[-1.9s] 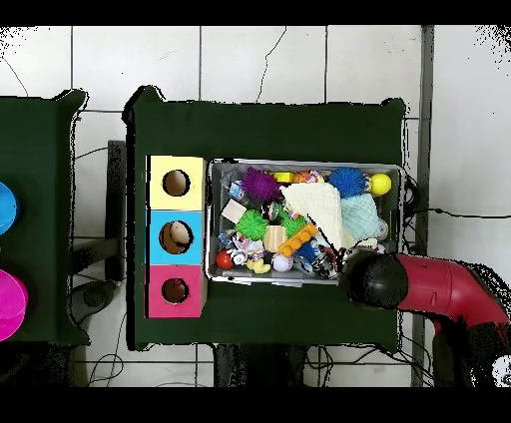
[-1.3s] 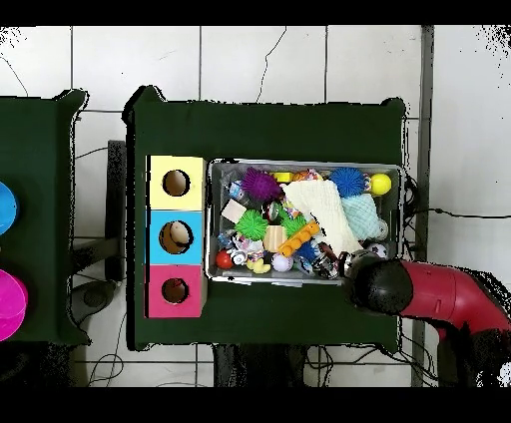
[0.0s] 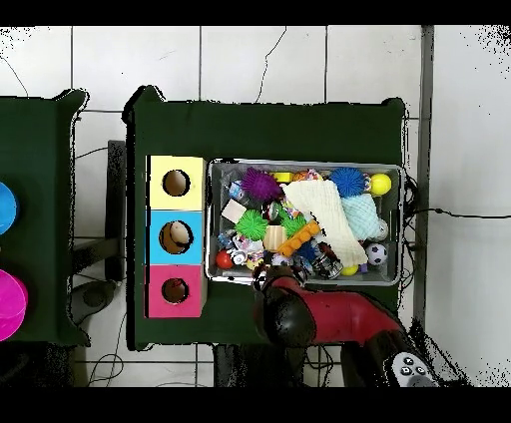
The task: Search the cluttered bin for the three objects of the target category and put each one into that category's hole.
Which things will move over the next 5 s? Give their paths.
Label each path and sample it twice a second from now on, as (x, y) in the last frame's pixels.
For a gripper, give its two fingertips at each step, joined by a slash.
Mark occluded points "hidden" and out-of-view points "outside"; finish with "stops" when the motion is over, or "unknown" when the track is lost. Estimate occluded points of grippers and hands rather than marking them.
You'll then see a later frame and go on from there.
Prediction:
robot gripper: (266, 272)/(293, 273) (249, 278)/(276, 278) (252, 284)/(279, 285) (251, 285)/(278, 286) (252, 287)/(280, 288) (254, 293)/(281, 295) (255, 283)/(282, 284) (252, 266)/(279, 267) (244, 258)/(271, 259) (247, 262)/(272, 263) (251, 264)/(276, 265)

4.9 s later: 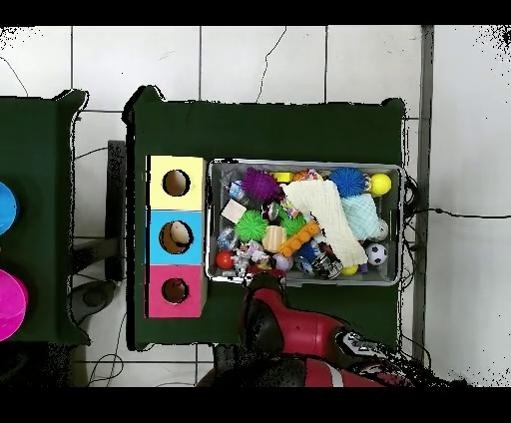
yellow plush keychain: (259, 266) (259, 266) (259, 266) (259, 266) (259, 266) (261, 267) (261, 267) hidden (271, 242) (275, 227) (277, 222)
polka-dot cloth: (254, 251) (254, 251) (254, 251) (253, 251) (254, 252) (257, 253) (259, 253) (259, 246) (260, 228) (263, 212) (264, 208)
robot gripper: (252, 264)/(276, 265) (251, 264)/(275, 265) (251, 264)/(275, 265) (250, 263)/(274, 264) (254, 263)/(269, 264) (259, 263)/(269, 263) (260, 261)/(270, 262) (261, 252)/(271, 253) (263, 236)/(273, 237) (265, 221)/(274, 222) (263, 217)/(276, 218)

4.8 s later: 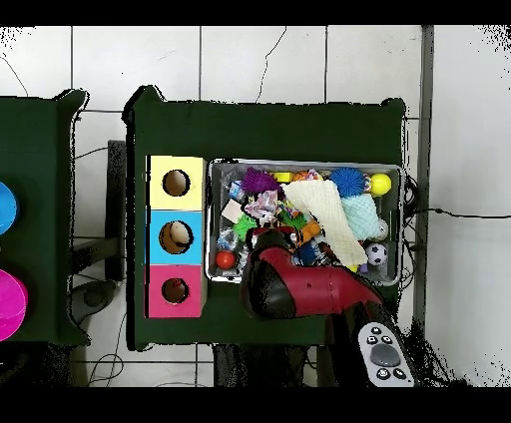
yellow plush keychain: (276, 222) (279, 221) (281, 221) (281, 222) (285, 222) (295, 217) (297, 216) (294, 216) stops
polka-dot cloth: (263, 208) (265, 210) (266, 212) (266, 213) (268, 215) (273, 213) (278, 208) (275, 204) (265, 201) (256, 199) (253, 203)
robot gripper: (265, 217)/(275, 218) (259, 217)/(279, 217) (255, 217)/(282, 218) (258, 222)/(285, 223) (265, 230)/(291, 231) (278, 229)/(304, 230) (285, 220)/(310, 221) (281, 215)/(307, 215) (264, 210)/(289, 211) (248, 206)/(273, 207) (250, 206)/(277, 207)

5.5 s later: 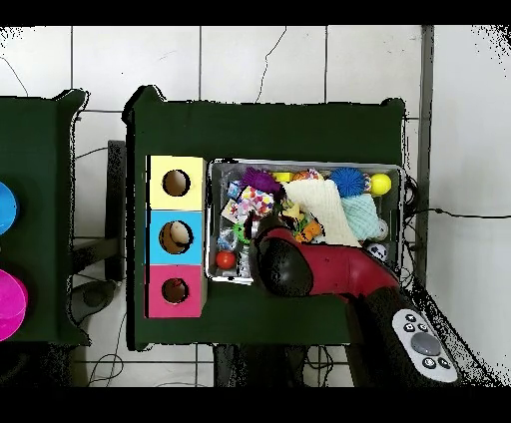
robot gripper: (252, 209)/(279, 210) (262, 215)/(289, 216) (273, 230)/(299, 231) (279, 235)/(305, 236) (290, 233)/(315, 234) (296, 230)/(322, 230) (293, 223)/(319, 224) (285, 219)/(311, 220) (276, 225)/(301, 226) (274, 229)/(299, 229) (277, 225)/(299, 226)

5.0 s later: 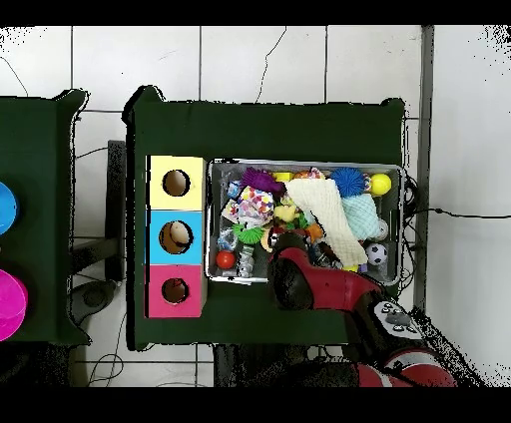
yellow plush keychain: (286, 213) (286, 207) (285, 203) (286, 198) (287, 196) (290, 193) (303, 192) (301, 197) (281, 210) (263, 227) (248, 241)
cream cloth: (327, 219) (328, 218) (328, 217) (328, 217) (328, 216) (331, 215) (338, 214) (332, 216) (329, 218) stops
robot gripper: (277, 225)/(299, 226) (280, 218)/(296, 218) (281, 211)/(293, 212) (282, 205)/(293, 205) (283, 202)/(294, 203) (287, 199)/(298, 199) (298, 198)/(310, 199) (296, 203)/(308, 205) (275, 216)/(288, 218) (256, 232)/(270, 234) (240, 247)/(254, 249)

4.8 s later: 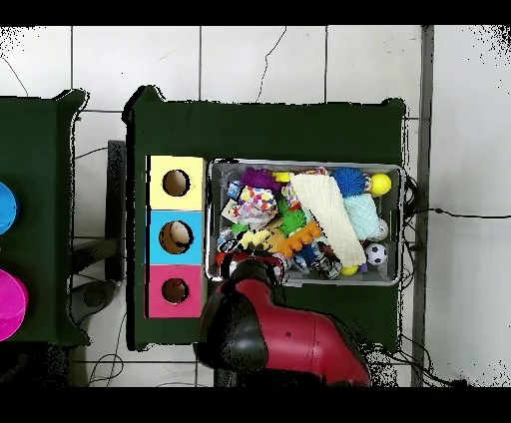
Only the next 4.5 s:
yellow plush keychain: (255, 238) (236, 248) (221, 263) (214, 272) (206, 276) (195, 282) (184, 284) (176, 287) stops
robot gripper: (248, 243)/(262, 245) (228, 253)/(242, 256) (213, 268)/(227, 271) (206, 276)/(220, 280) (198, 281)/(212, 284) (186, 287)/(200, 290) (175, 289)/(188, 292) (168, 292)/(183, 294) (164, 293)/(185, 296) (159, 293)/(187, 298)

